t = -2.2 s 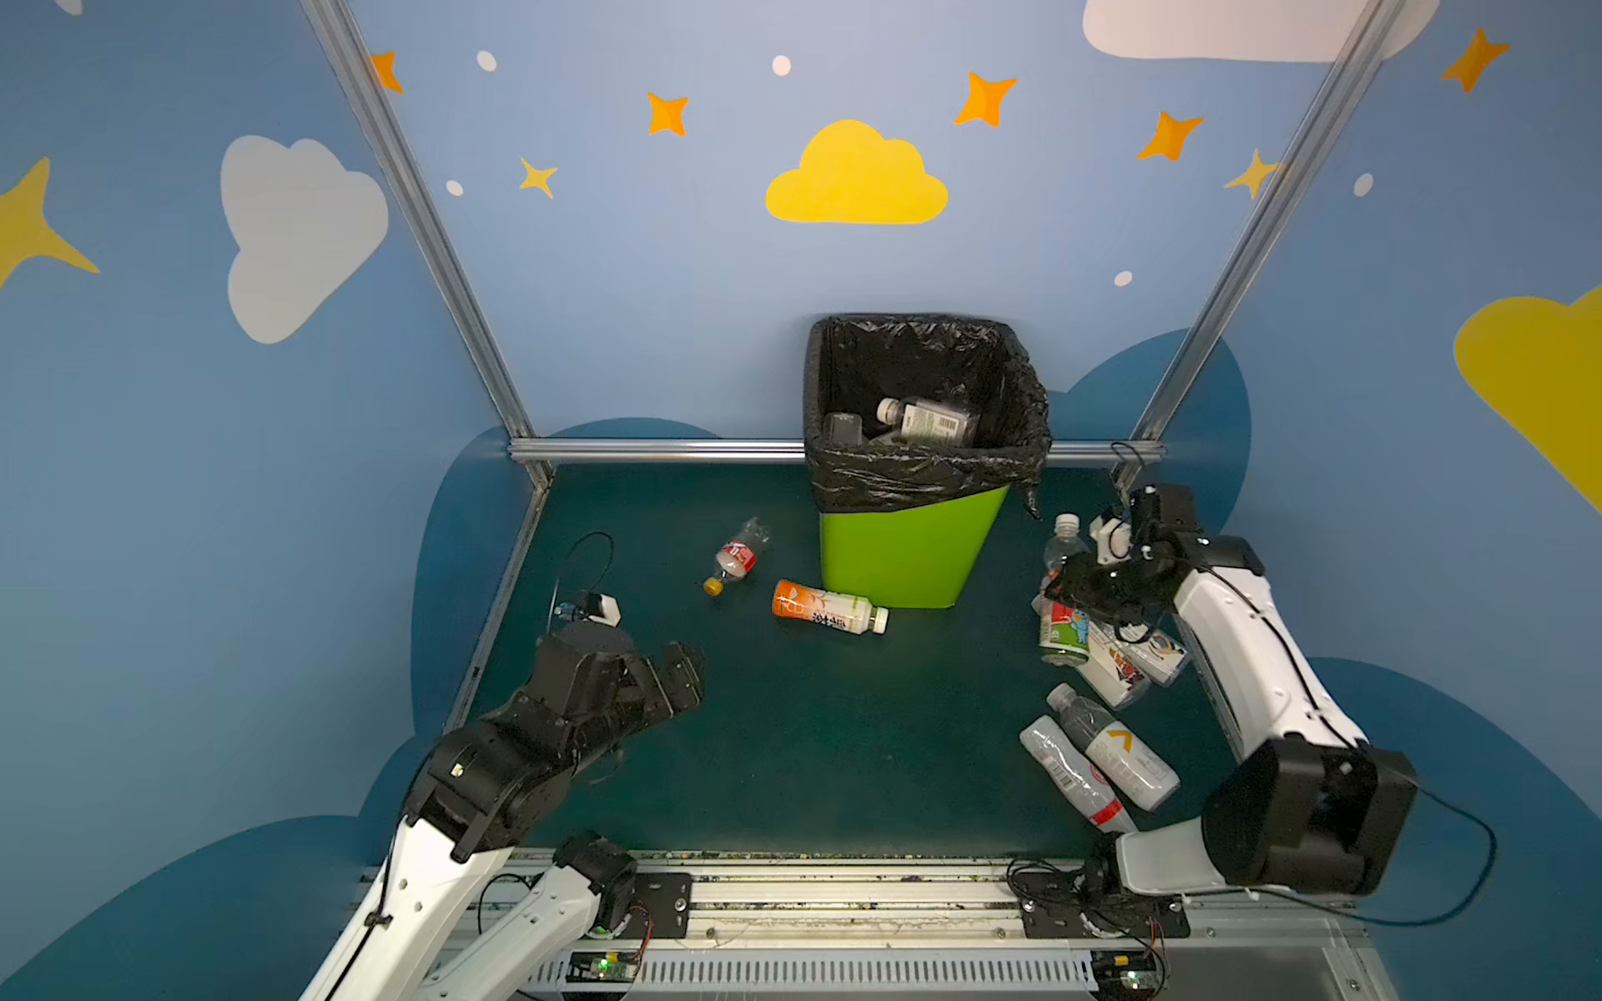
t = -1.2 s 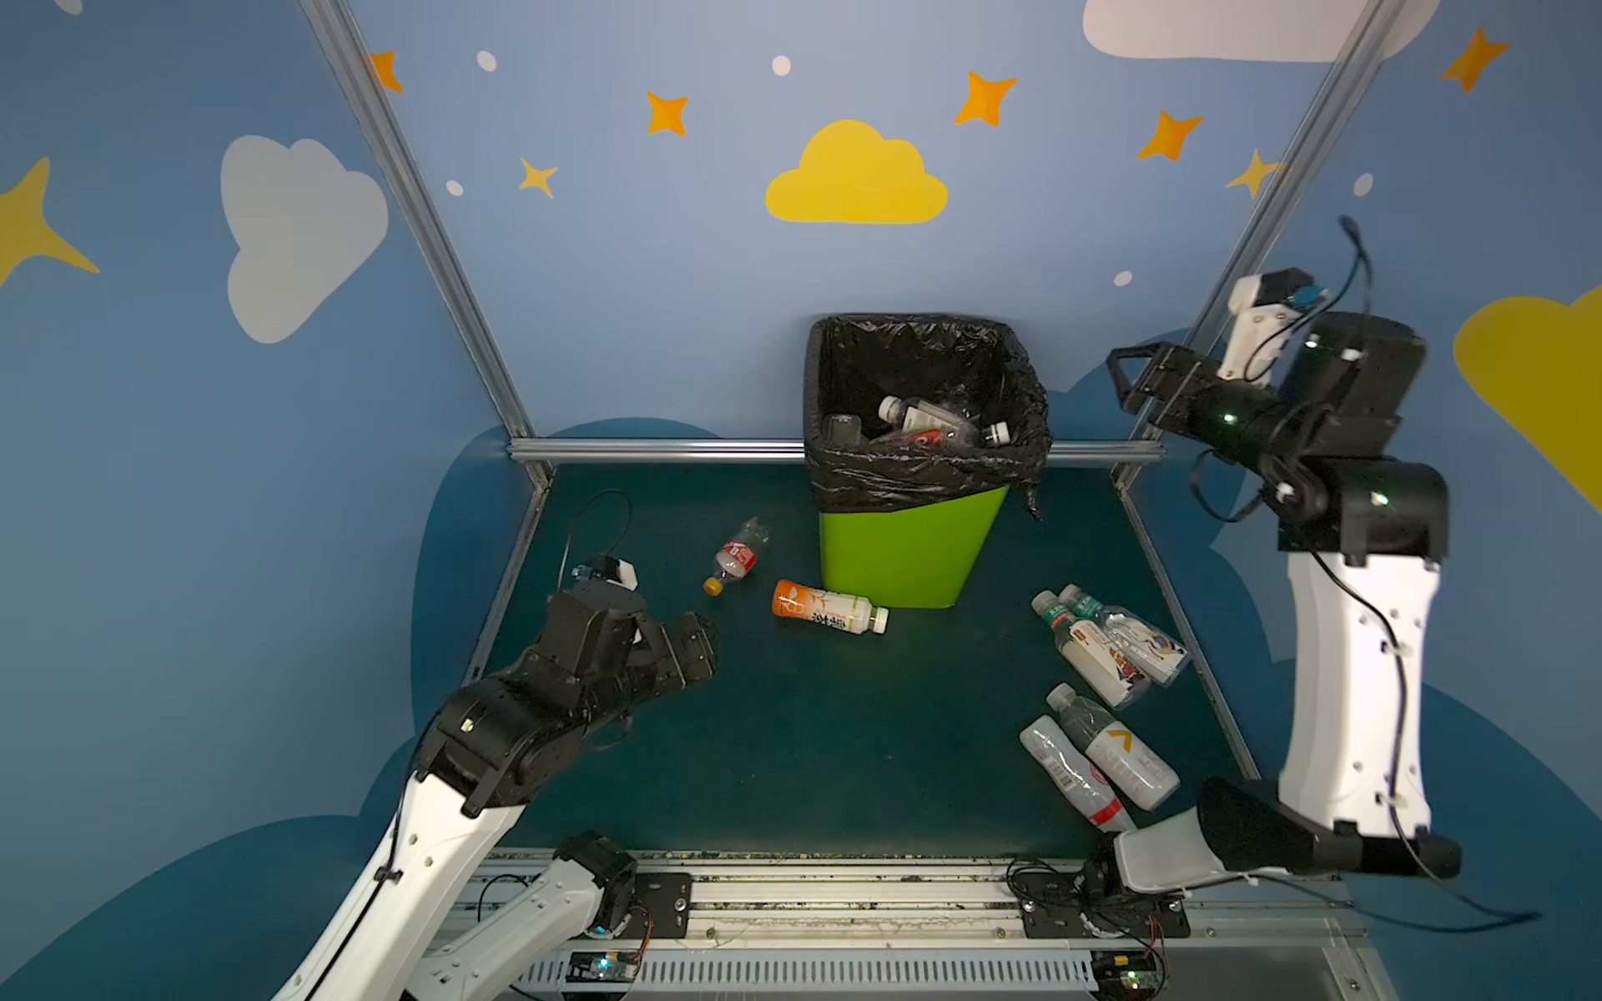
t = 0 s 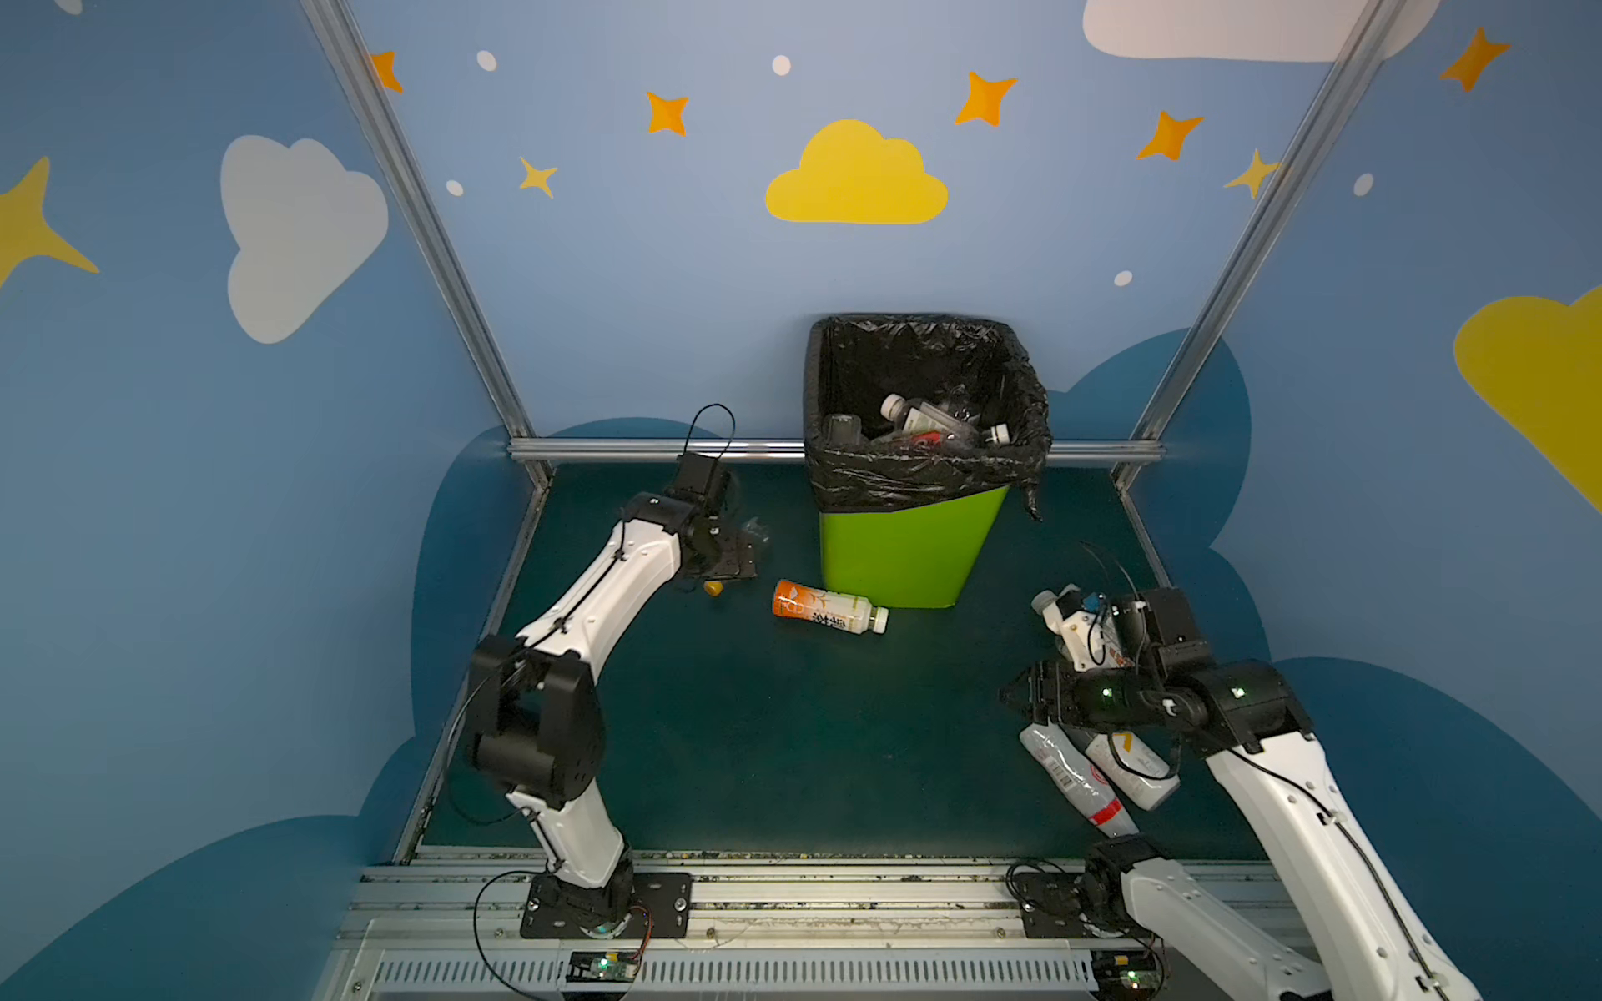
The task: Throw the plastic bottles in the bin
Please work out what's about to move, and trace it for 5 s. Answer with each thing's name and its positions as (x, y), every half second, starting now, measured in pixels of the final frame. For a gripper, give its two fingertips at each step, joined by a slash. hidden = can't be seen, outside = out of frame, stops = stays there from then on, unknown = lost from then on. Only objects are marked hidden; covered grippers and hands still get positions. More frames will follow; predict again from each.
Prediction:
clear bottle with yellow cap: (738, 556) (738, 556) (738, 556) (721, 543) (693, 521) (777, 472) (934, 422) stops
robot's left gripper: (683, 568)/(744, 563) (697, 535)/(750, 540) (712, 539)/(763, 544) (722, 551)/(753, 553) (679, 551)/(711, 547) (716, 389)/(756, 382) (795, 358)/(858, 354) (709, 534)/(778, 531) (722, 629)/(789, 621) (728, 630)/(794, 624) (698, 660)/(763, 648)
robot's right gripper: (1000, 695)/(1036, 702) (987, 674)/(1023, 685) (980, 657)/(1016, 668) (984, 653)/(1019, 666) (988, 652)/(1023, 665) (978, 638)/(1013, 649) (973, 648)/(1009, 655) (1028, 652)/(1072, 661) (1014, 691)/(1060, 703) (1032, 724)/(1088, 743) (1031, 728)/(1092, 744)

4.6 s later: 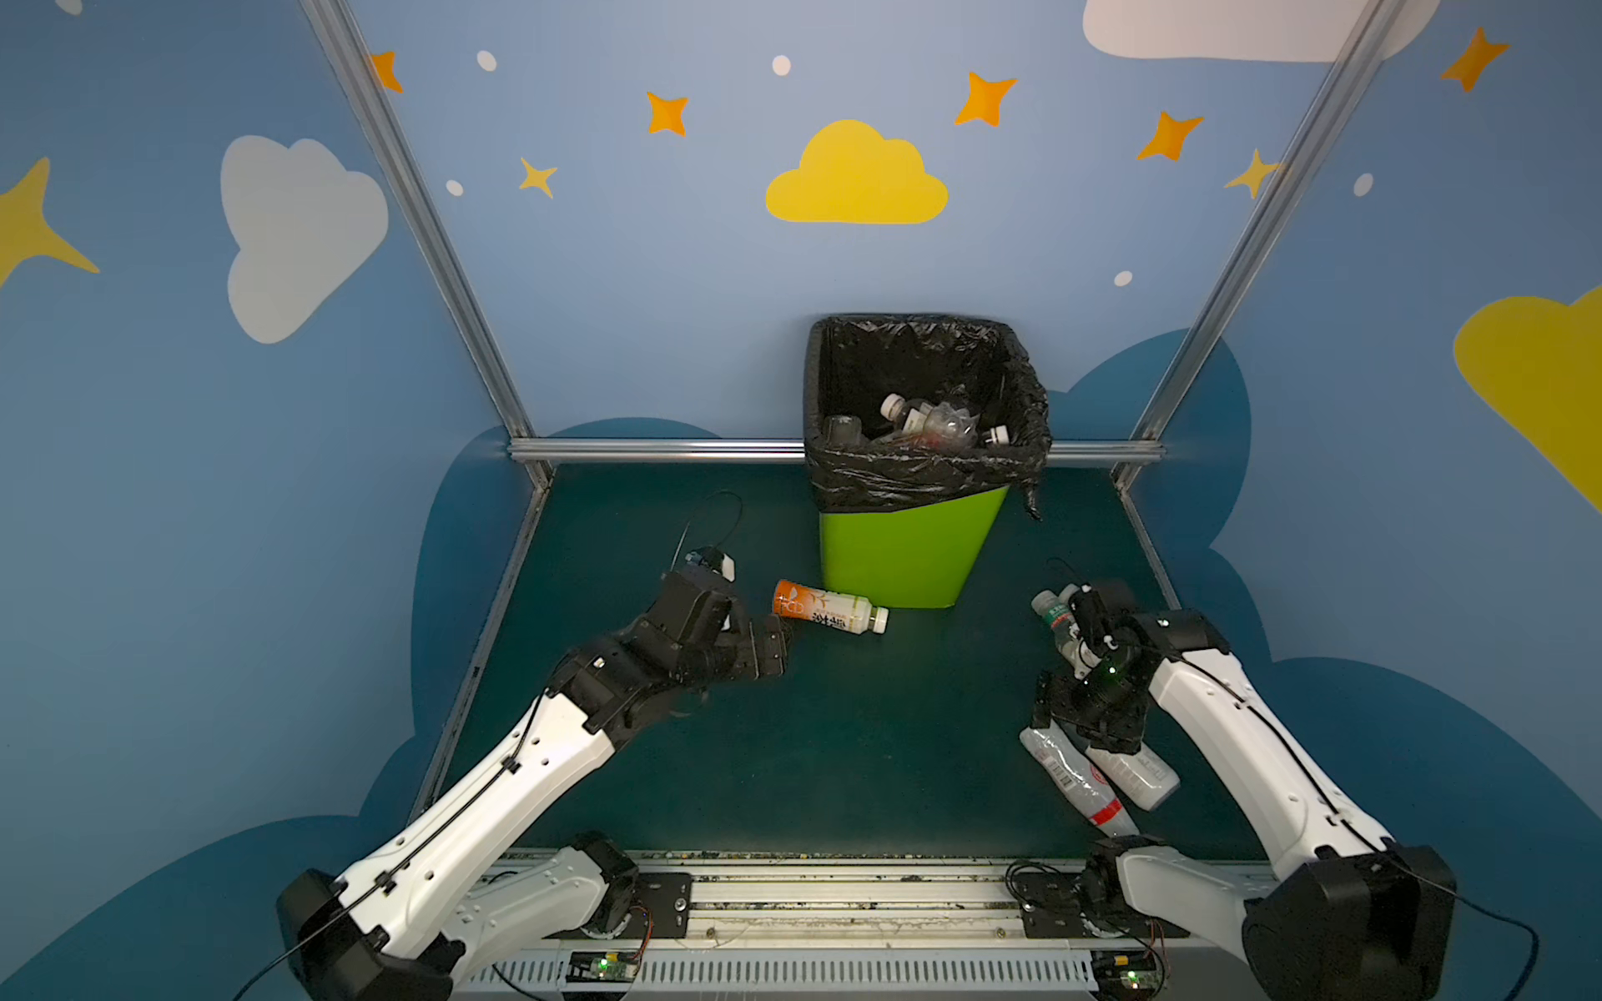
tall bottle with red cap: (1076, 776) (1074, 777) (1069, 780) (1050, 770) (1039, 742) (1074, 614) (1055, 365) (914, 383) (934, 416) stops
robot's left gripper: (722, 641)/(788, 634) (692, 665)/(758, 653) (681, 666)/(748, 653) (681, 665)/(749, 654) (681, 665)/(749, 654) (686, 643)/(755, 635) (685, 607)/(757, 602) (674, 611)/(747, 607) (698, 636)/(767, 640) (759, 626)/(808, 663) (795, 593)/(830, 638)
robot's right gripper: (1034, 725)/(1090, 744) (1027, 732)/(1087, 746) (1014, 752)/(1071, 760) (1006, 747)/(1038, 752) (995, 683)/(1025, 691) (1058, 555)/(1086, 564) (1106, 223)/(1132, 225) (950, 326)/(999, 333) (1088, 445)/(1148, 450) (1035, 624)/(1081, 635) (1040, 626)/(1085, 640)

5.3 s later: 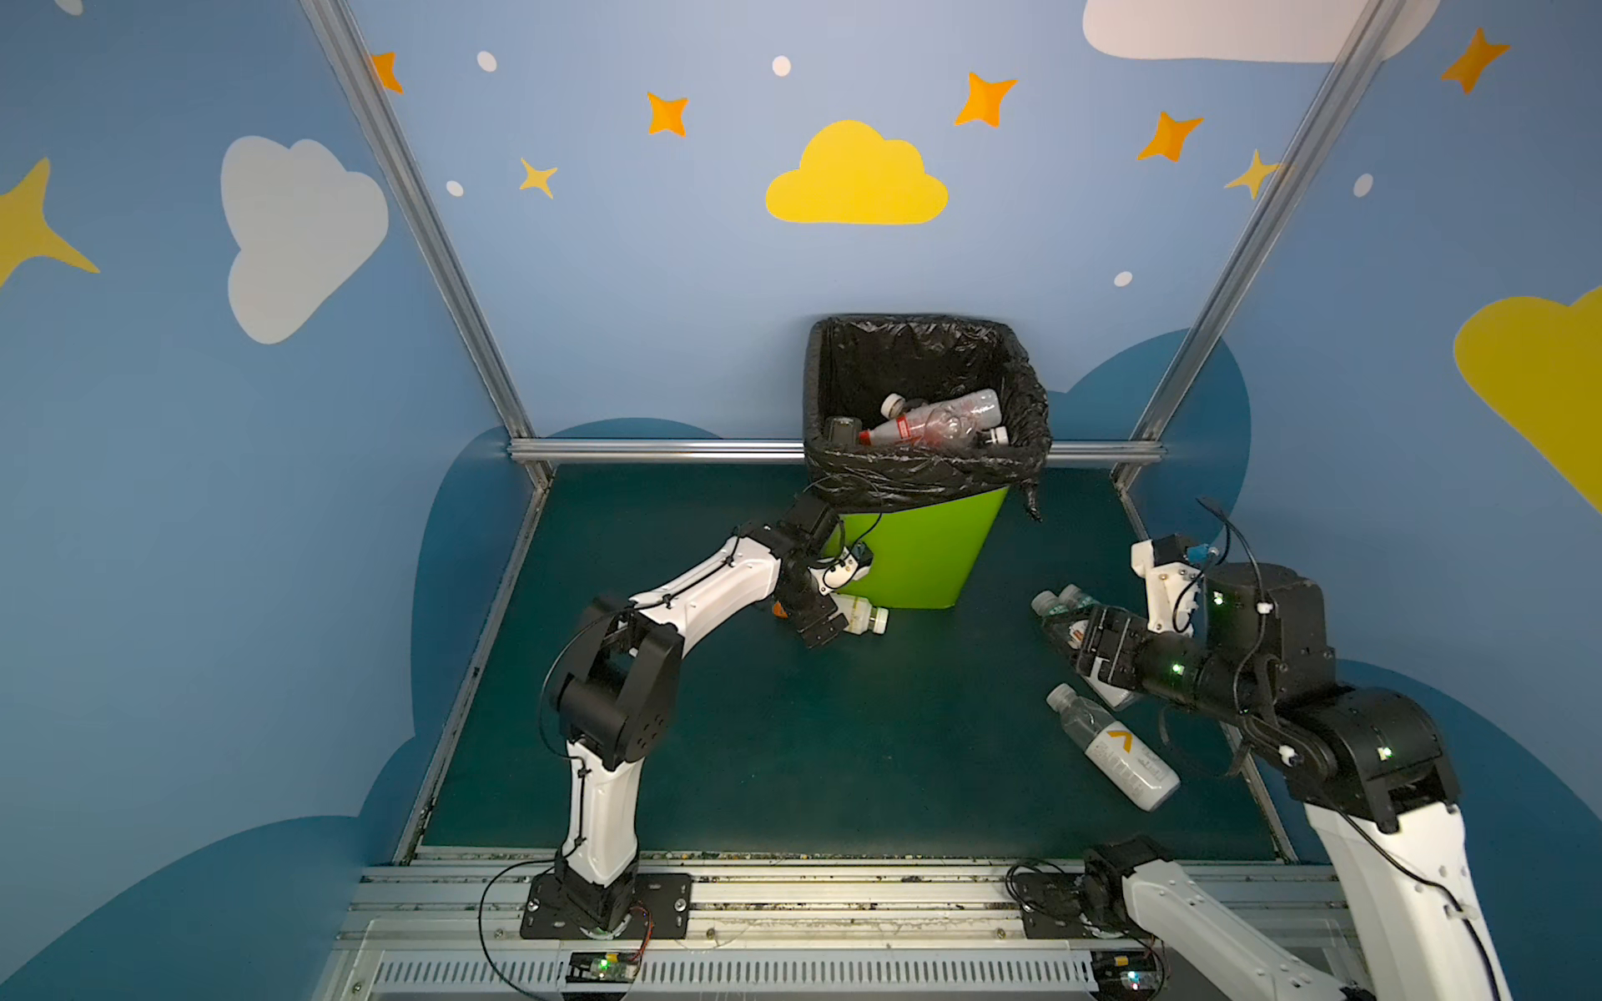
orange and white bottle: (829, 608) (827, 617) (828, 634) (829, 646) (824, 650) (838, 577) (862, 485) (886, 394) (891, 377) stops
robot's left gripper: (802, 588)/(832, 635) (800, 588)/(826, 635) (788, 629)/(819, 671) (795, 652)/(821, 678) (800, 659)/(819, 674) (741, 667)/(764, 679) (736, 492)/(765, 504) (814, 392)/(875, 410) (719, 510)/(790, 524) (716, 643)/(780, 637) (723, 632)/(787, 628)
robot's right gripper: (1044, 621)/(1090, 636) (1046, 614)/(1095, 628) (1055, 618)/(1106, 631) (1054, 626)/(1104, 639) (1070, 640)/(1122, 652) (1061, 632)/(1113, 644) (1011, 582)/(1057, 593) (1003, 581)/(1051, 592) (1070, 594)/(1131, 610) (1080, 651)/(1142, 669) (1065, 681)/(1126, 695)

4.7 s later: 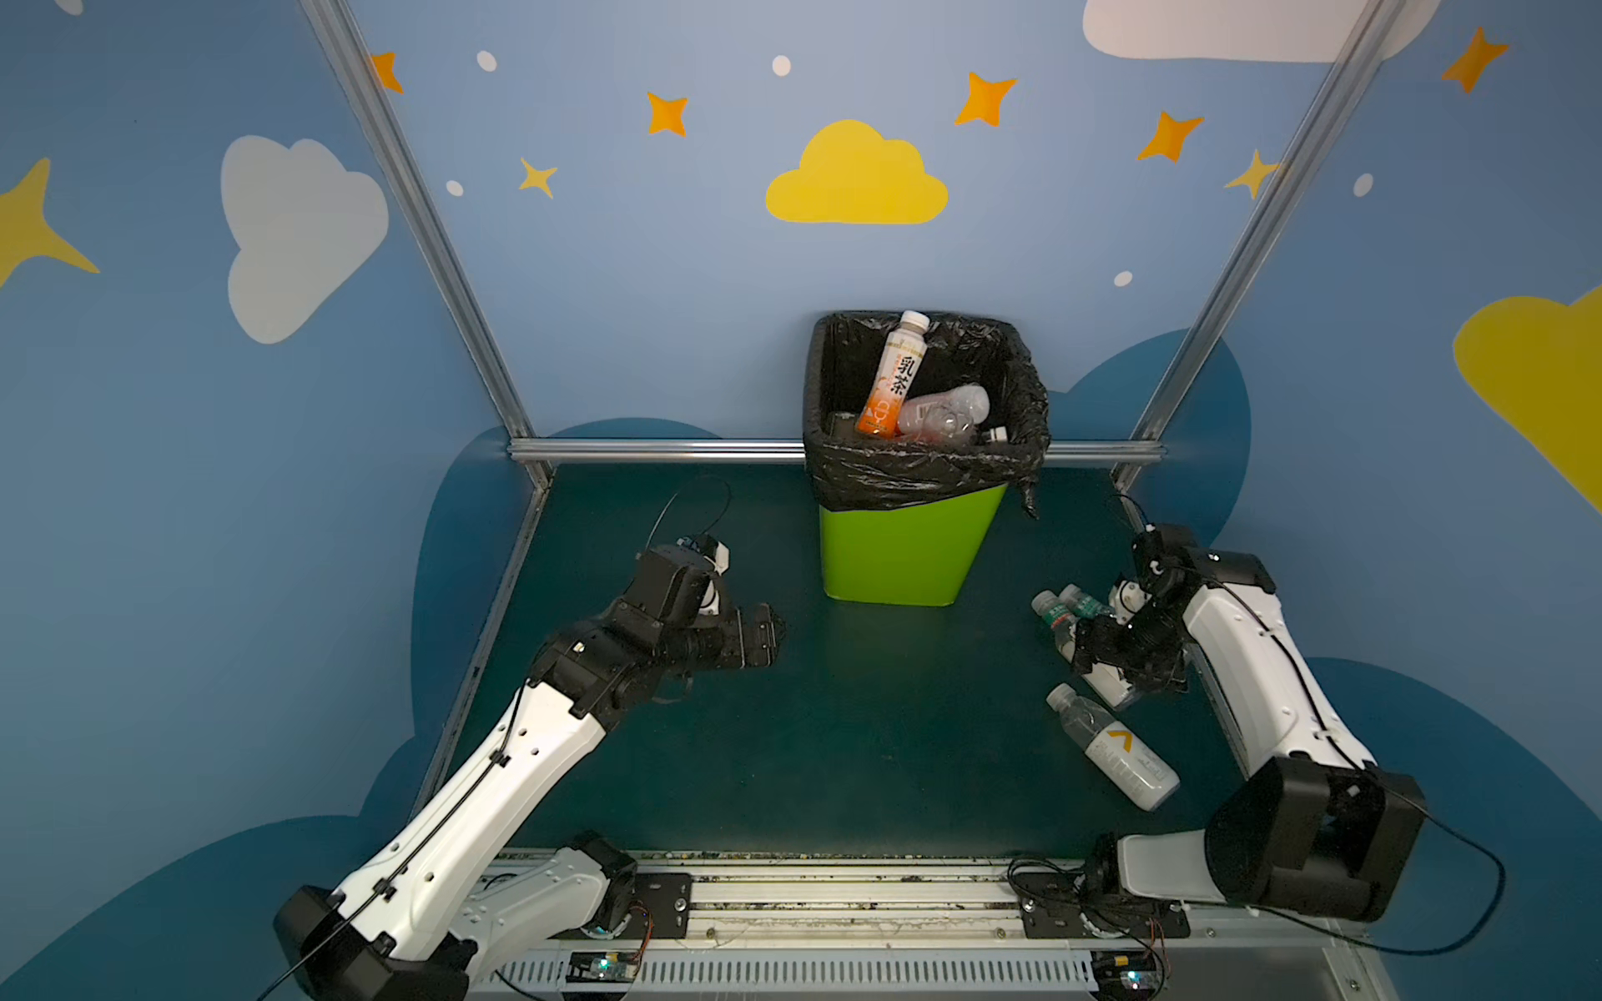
white bottle with yellow mark: (1116, 748) (1116, 748) (1110, 748) (1100, 747) (1090, 723) (1126, 617) (1167, 469) (996, 439) (894, 420) stops
robot's left gripper: (719, 632)/(783, 627) (719, 632)/(784, 629) (701, 635)/(767, 634) (687, 634)/(755, 634) (686, 634)/(754, 634) (693, 629)/(759, 628) (707, 587)/(774, 588) (701, 587)/(769, 588) (719, 595)/(786, 594) (819, 640)/(882, 653) (835, 634)/(896, 647)
robot's right gripper: (1074, 671)/(1135, 688) (1053, 697)/(1114, 707) (1064, 716)/(1128, 723) (1066, 726)/(1109, 731) (1055, 696)/(1096, 710) (1100, 588)/(1142, 607) (1164, 380)/(1209, 388) (912, 329)/(960, 337) (1148, 316)/(1211, 334) (1192, 545)/(1254, 584) (1177, 575)/(1222, 600)

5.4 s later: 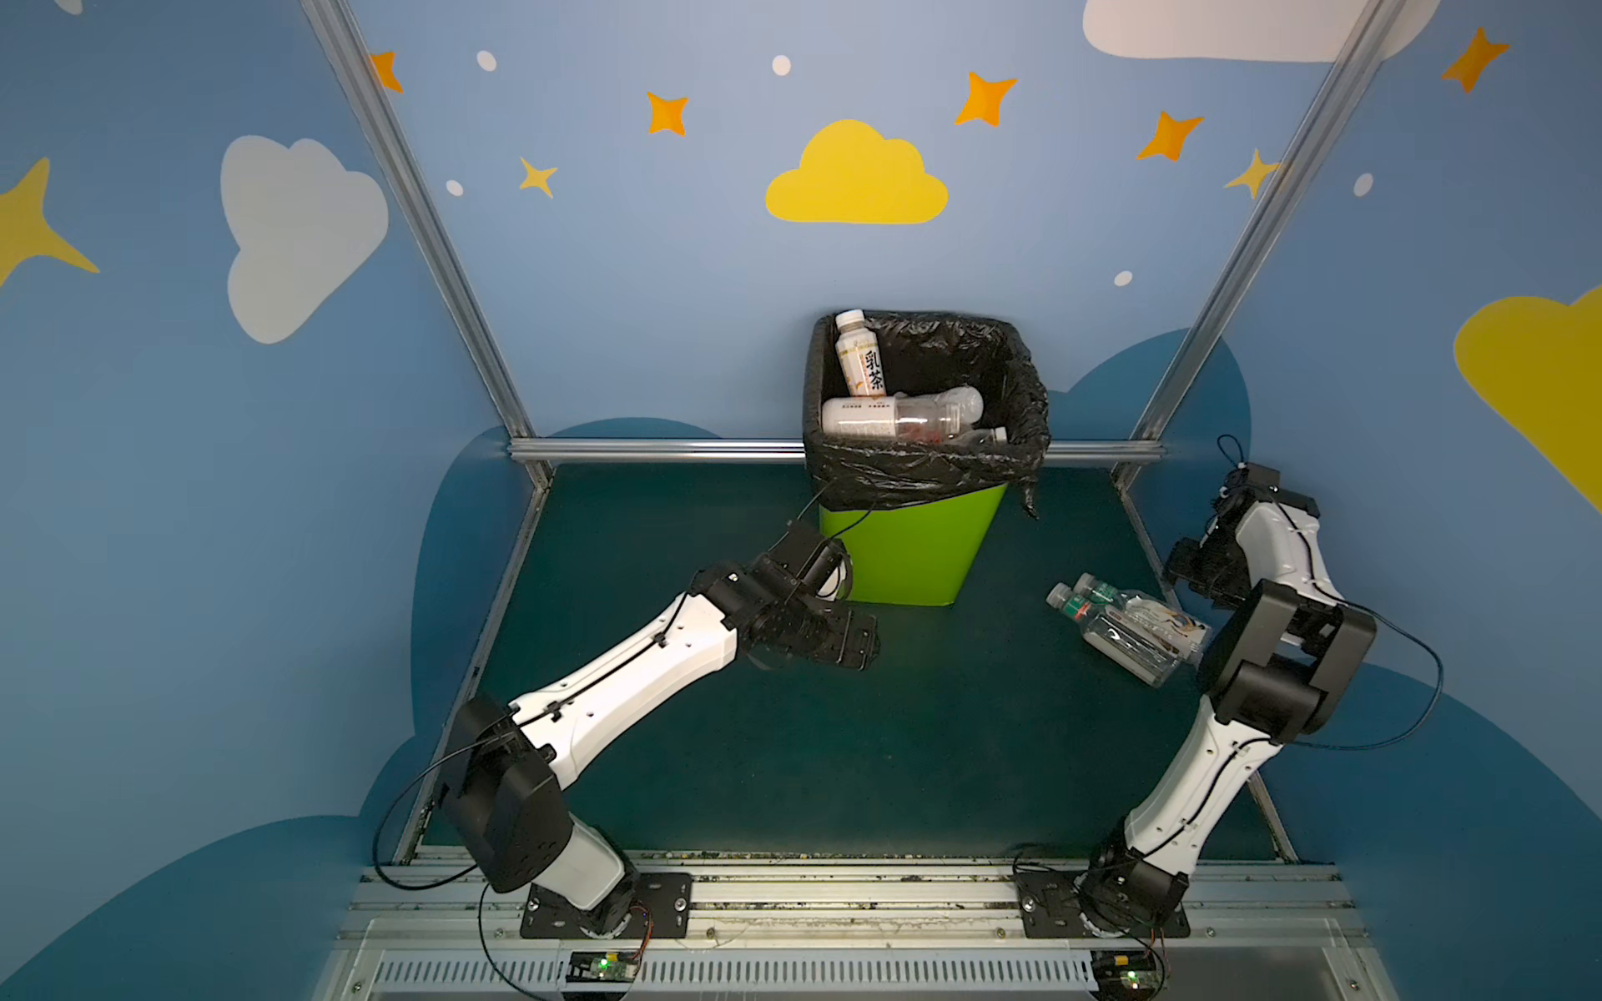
square bottle with green neck and red-white label: (1114, 638) (1109, 641) (1054, 688) (996, 711) (999, 711) (999, 711) (1002, 711) (1001, 710) (983, 702) (957, 686) (907, 481)
square bottle with green neck and illustrated label: (1146, 618) (1141, 621) (1109, 678) (1084, 698) stops
robot's left gripper: (814, 639)/(876, 650) (788, 631)/(852, 638) (771, 655)/(834, 662) (779, 683)/(841, 691) (877, 688)/(942, 691) (948, 699)/(1013, 700) (964, 714)/(1031, 714) (975, 713)/(1040, 713) (955, 720)/(1000, 724) (943, 704)/(975, 711) (808, 583)/(848, 597)
robot's right gripper: (1169, 587)/(1211, 604) (1139, 595)/(1183, 610) (1076, 627)/(1113, 654) (998, 616)/(1016, 657) (1082, 556)/(1125, 584) (1103, 606)/(1157, 630) (1101, 603)/(1153, 629) (1093, 601)/(1143, 626) (1088, 602)/(1138, 626) (1092, 605)/(1144, 628) (1108, 590)/(1163, 612)

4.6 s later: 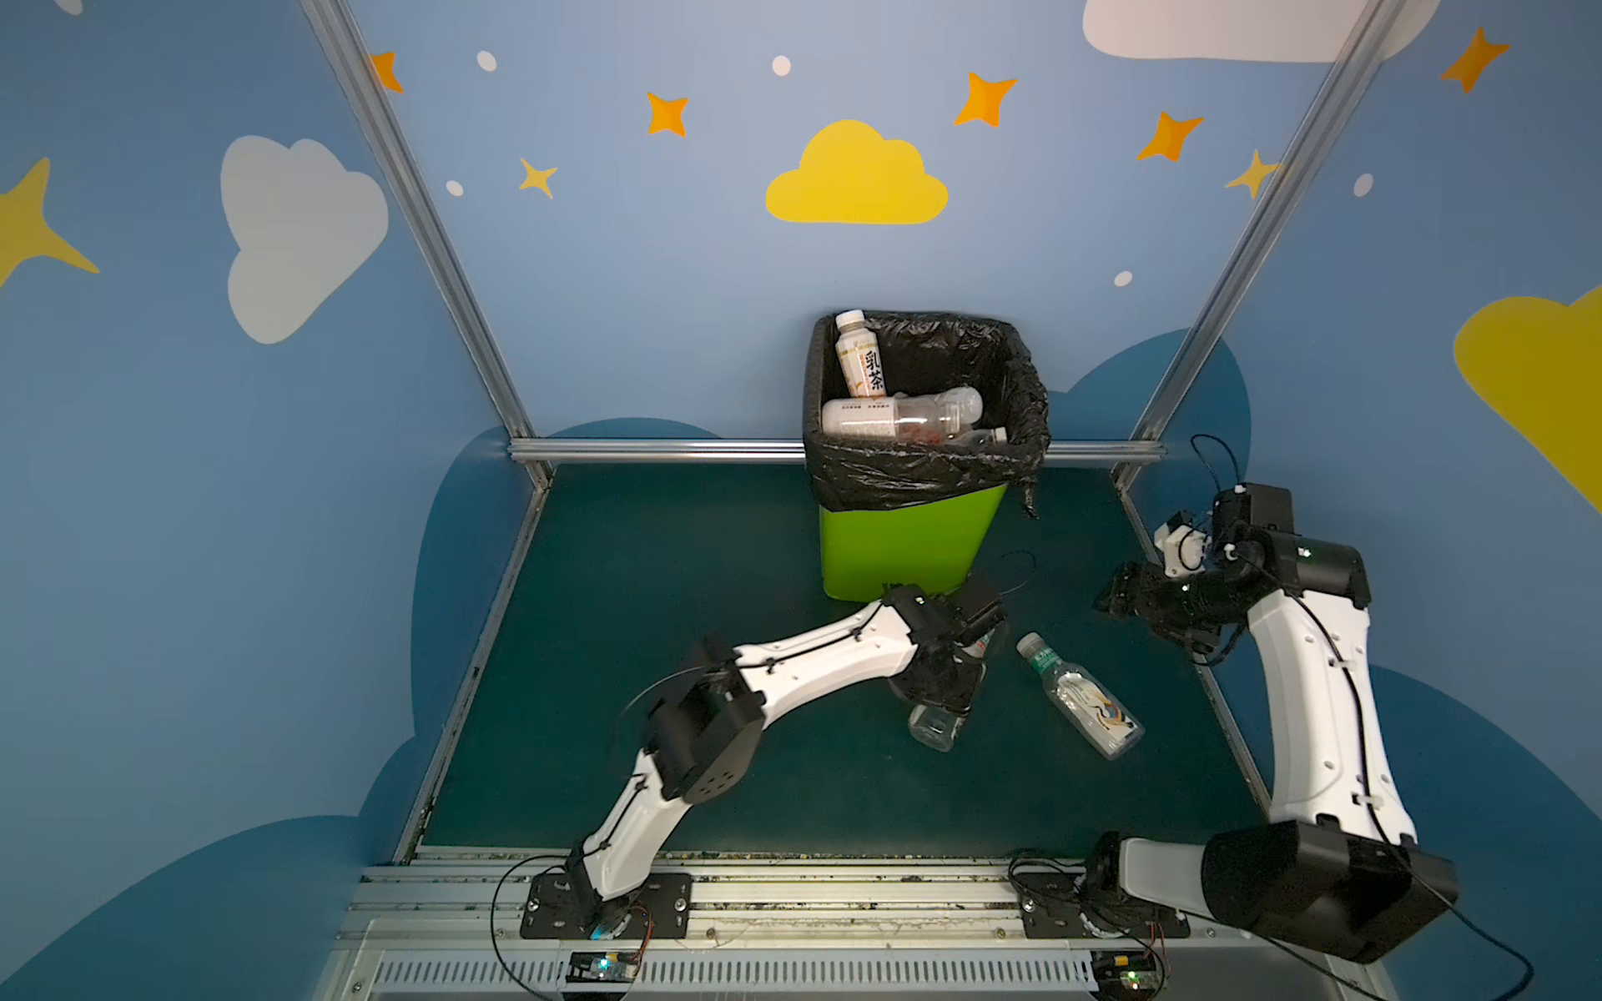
square bottle with green neck and red-white label: (951, 683) (896, 431) (865, 311) (865, 369) (864, 385) stops
square bottle with green neck and illustrated label: (1084, 698) (1084, 698) (1084, 698) (1084, 698) (1084, 698) (1084, 698) (1083, 699) (1082, 700) (1079, 701) (1075, 690) (1121, 612)
robot's left gripper: (933, 698)/(966, 708) (784, 518)/(825, 530) (842, 355)/(907, 375) (689, 347)/(781, 371) (684, 644)/(751, 636) (677, 660)/(739, 639) (660, 660)/(721, 636) (648, 655)/(706, 626) stops
robot's right gripper: (1095, 605)/(1147, 628) (1111, 581)/(1166, 603) (1104, 543)/(1157, 566) (1090, 568)/(1143, 591) (1076, 633)/(1137, 647) (1054, 654)/(1113, 658) (1051, 677)/(1112, 674) (1049, 690)/(1108, 687) (1040, 690)/(1089, 691) (1041, 685)/(1067, 689) (1103, 599)/(1131, 611)

